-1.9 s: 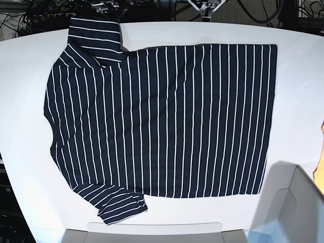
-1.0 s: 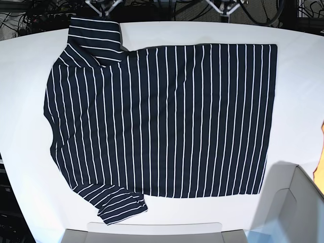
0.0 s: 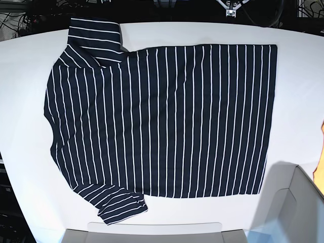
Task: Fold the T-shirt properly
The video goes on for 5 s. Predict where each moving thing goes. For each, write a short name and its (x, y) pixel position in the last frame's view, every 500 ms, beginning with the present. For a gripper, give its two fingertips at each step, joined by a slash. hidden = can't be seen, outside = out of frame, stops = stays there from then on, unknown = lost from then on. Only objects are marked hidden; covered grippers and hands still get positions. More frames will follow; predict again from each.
left gripper: (105, 7)/(107, 7) outside outside outside (93, 26)/(95, 25) (94, 63)/(96, 62) (105, 82)/(108, 81) (109, 70)/(123, 66) (93, 56)/(108, 56) (81, 52)/(95, 51) (72, 49)/(85, 48)
right gripper: (230, 19)/(232, 19) (231, 9)/(233, 9) outside outside (301, 19)/(303, 19) (315, 47)/(317, 46) (304, 92)/(307, 91) (268, 109)/(277, 108) (267, 112)/(277, 113) (264, 109)/(274, 110) (258, 106)/(268, 106)

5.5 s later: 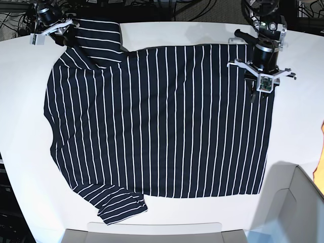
navy T-shirt with white stripes: (157, 120) (158, 120) (158, 120) (158, 120) (158, 120) (158, 121) (158, 119) (161, 113) (161, 122) (163, 131) (164, 134)
left gripper: (63, 46)/(74, 44) (76, 45)/(87, 41) (83, 46)/(95, 41) (82, 50)/(94, 43) (82, 53)/(94, 46) (82, 55)/(93, 48) (75, 55)/(80, 51) (62, 52)/(65, 50) (64, 71)/(67, 69) (69, 99)/(72, 97) (77, 119)/(80, 117)
right gripper: (252, 102)/(263, 101) (260, 101)/(268, 100) (276, 88)/(282, 88) (286, 63)/(291, 65) (279, 61)/(284, 64) (262, 59)/(266, 63) (269, 53)/(273, 56) (284, 49)/(286, 51) (285, 74)/(288, 76) (281, 92)/(284, 94) (276, 106)/(278, 108)

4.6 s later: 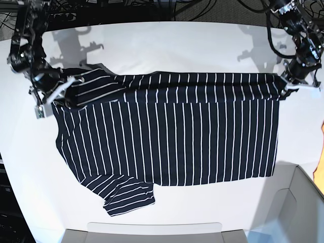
navy T-shirt with white stripes: (164, 132) (164, 135) (164, 139) (164, 139) (164, 139) (164, 139) (165, 125) (175, 94) (178, 86) stops
left gripper: (70, 105)/(73, 103) (78, 123)/(82, 121) (85, 137)/(88, 135) (76, 137)/(81, 133) (68, 136)/(75, 131) (73, 119)/(80, 113) (78, 95)/(81, 93) (84, 66)/(86, 63) (88, 56)/(90, 53) (84, 112)/(91, 107) (91, 136)/(98, 131)
right gripper: (280, 95)/(282, 97) (275, 109)/(277, 111) (277, 121)/(279, 124) (272, 120)/(276, 123) (268, 119)/(273, 123) (259, 114)/(266, 118) (263, 94)/(266, 95) (269, 51)/(272, 53) (273, 50)/(276, 51) (285, 69)/(291, 72) (287, 86)/(295, 90)

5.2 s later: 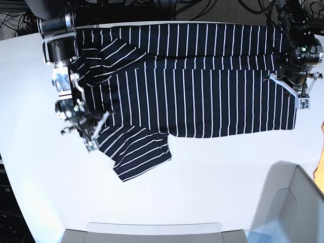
navy T-shirt with white stripes: (178, 86) (171, 82) stops
left gripper: (96, 137)/(102, 132) (74, 130)/(84, 125) (78, 149)/(88, 144) (84, 163)/(95, 157) (95, 156)/(105, 149) (99, 154)/(109, 148) (98, 153)/(108, 147) (98, 152)/(108, 146) (100, 153)/(108, 148) (105, 160)/(109, 157) (98, 167)/(106, 163)
right gripper: (286, 93)/(294, 97) (281, 98)/(290, 102) (277, 96)/(286, 100) (274, 94)/(283, 98) (279, 110)/(288, 113) (289, 140)/(296, 143) (283, 137)/(289, 142) (276, 133)/(282, 140) (269, 132)/(275, 138) (273, 134)/(278, 138) (278, 134)/(281, 137)

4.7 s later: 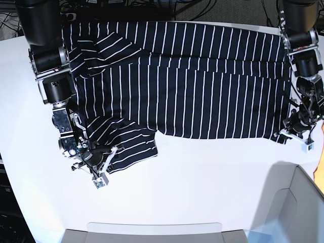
left gripper: (105, 165)/(109, 161) (93, 169)/(104, 164) (99, 164)/(113, 160) (105, 163)/(121, 159) (105, 166)/(121, 162) (97, 165)/(113, 164) (103, 158)/(117, 152) (110, 156)/(124, 151) (109, 163)/(117, 159) (108, 169)/(112, 166) (107, 165)/(110, 162)
right gripper: (278, 136)/(281, 139) (278, 133)/(281, 135) (276, 132)/(279, 135) (274, 130)/(278, 132) (272, 127)/(275, 130) (269, 128)/(272, 130) (269, 128)/(272, 130) (269, 128)/(272, 130) (267, 130)/(270, 132) (266, 131)/(269, 134) (269, 130)/(272, 133)

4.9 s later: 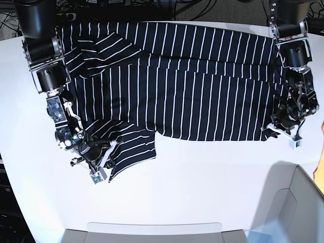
navy T-shirt with white stripes: (171, 85) (172, 84) (173, 81) (174, 77) (173, 69) (173, 65) (173, 61) (173, 58) (173, 58) (172, 59) (168, 61)
left gripper: (108, 166)/(111, 163) (102, 158)/(106, 156) (89, 140)/(93, 138) (77, 123)/(81, 120) (71, 109)/(75, 106) (69, 92)/(73, 90) (68, 76)/(71, 73) (66, 64)/(70, 61) (65, 69)/(72, 64) (64, 74)/(73, 66) (64, 77)/(73, 69)
right gripper: (265, 131)/(268, 134) (286, 128)/(289, 130) (290, 118)/(293, 120) (292, 108)/(295, 111) (291, 100)/(294, 103) (293, 89)/(296, 91) (295, 78)/(298, 80) (297, 68)/(300, 71) (296, 64)/(301, 68) (293, 61)/(298, 66) (282, 64)/(286, 68)

